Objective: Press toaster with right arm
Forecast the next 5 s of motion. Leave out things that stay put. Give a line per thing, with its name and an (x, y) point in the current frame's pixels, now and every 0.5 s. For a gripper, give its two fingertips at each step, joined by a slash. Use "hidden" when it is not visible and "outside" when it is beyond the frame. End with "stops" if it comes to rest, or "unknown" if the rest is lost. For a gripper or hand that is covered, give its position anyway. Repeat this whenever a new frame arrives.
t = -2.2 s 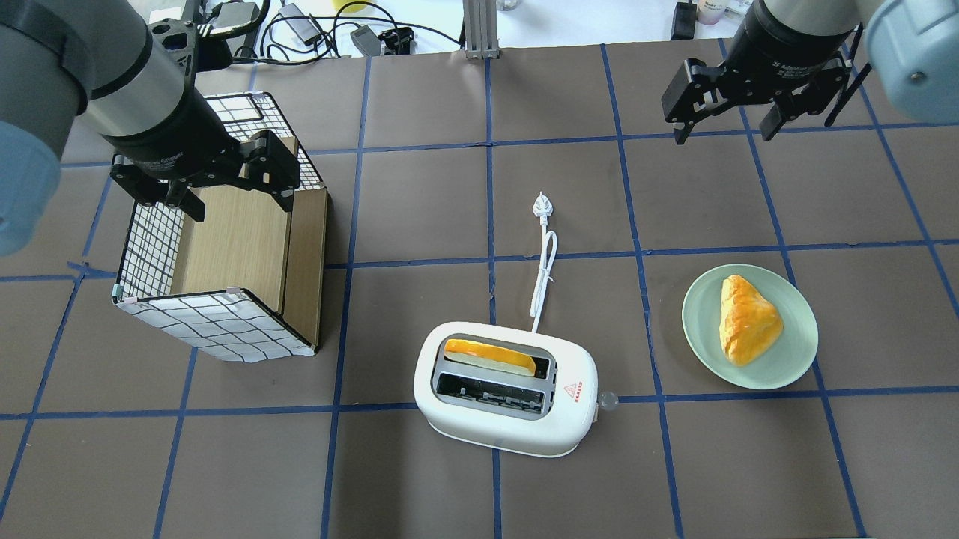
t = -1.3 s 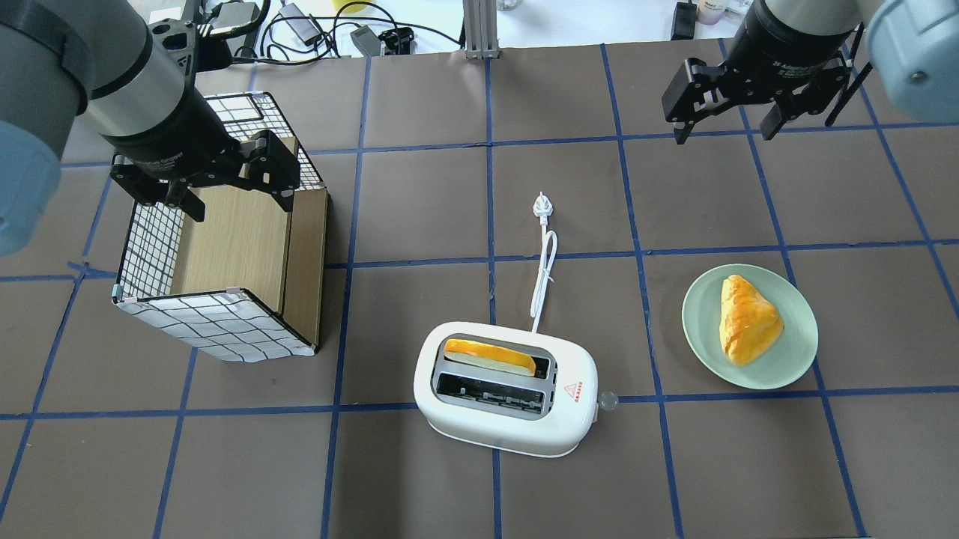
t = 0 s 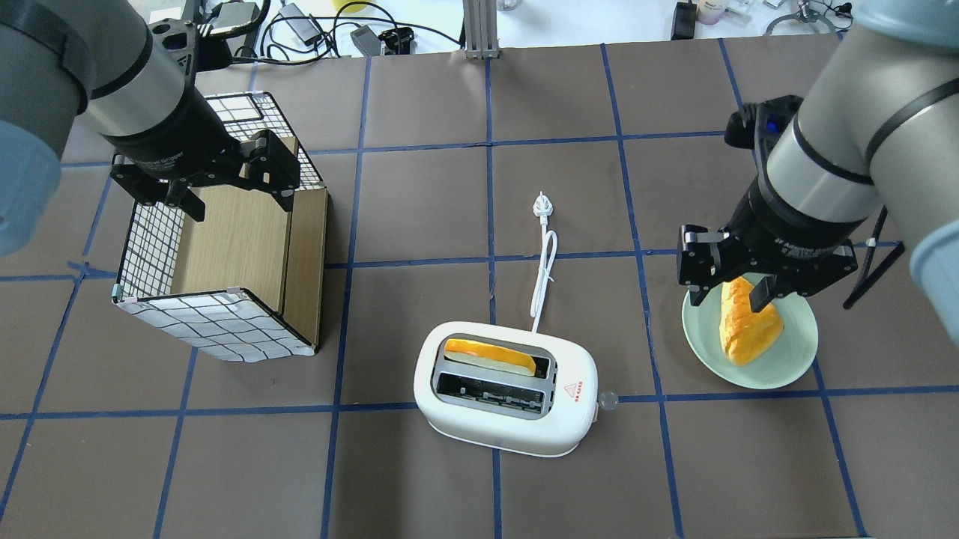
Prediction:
robot's right gripper: (695, 291)/(754, 297) (679, 359)/(690, 360) (647, 384)/(647, 384) (632, 388)/(632, 388) (629, 394)/(630, 394) (622, 401)/(622, 401) (617, 395)/(617, 395) (614, 392)/(615, 392) (613, 395)/(613, 395) (608, 394)/(608, 394) (604, 413)/(604, 413)

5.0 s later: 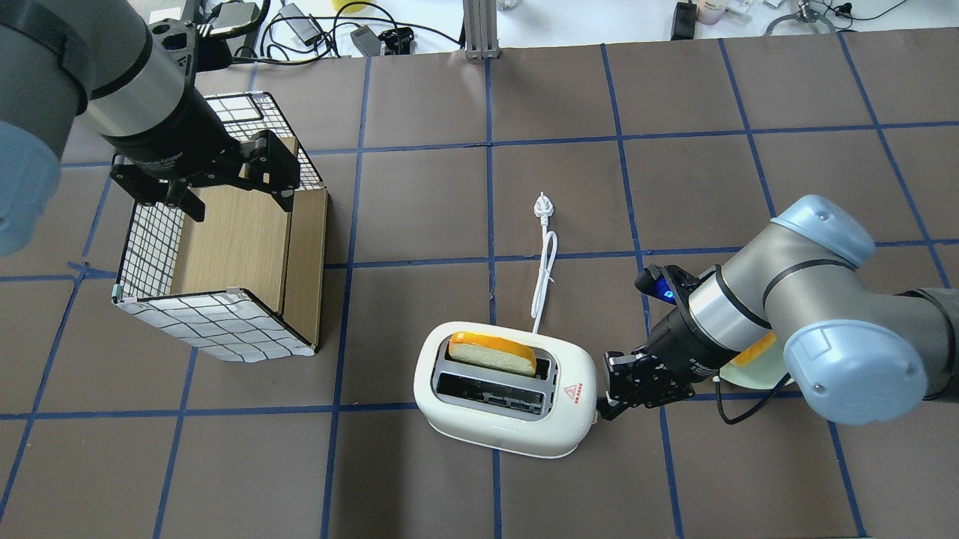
robot's right gripper: (604, 413)/(604, 413) (604, 409)/(604, 409) (603, 410)/(603, 410) (606, 409)/(606, 409) (636, 350)/(636, 350) (696, 262)/(696, 262) (731, 191)/(753, 194) (698, 120)/(781, 112) (664, 73)/(748, 68) (663, 98)/(744, 94) (672, 107)/(754, 102)

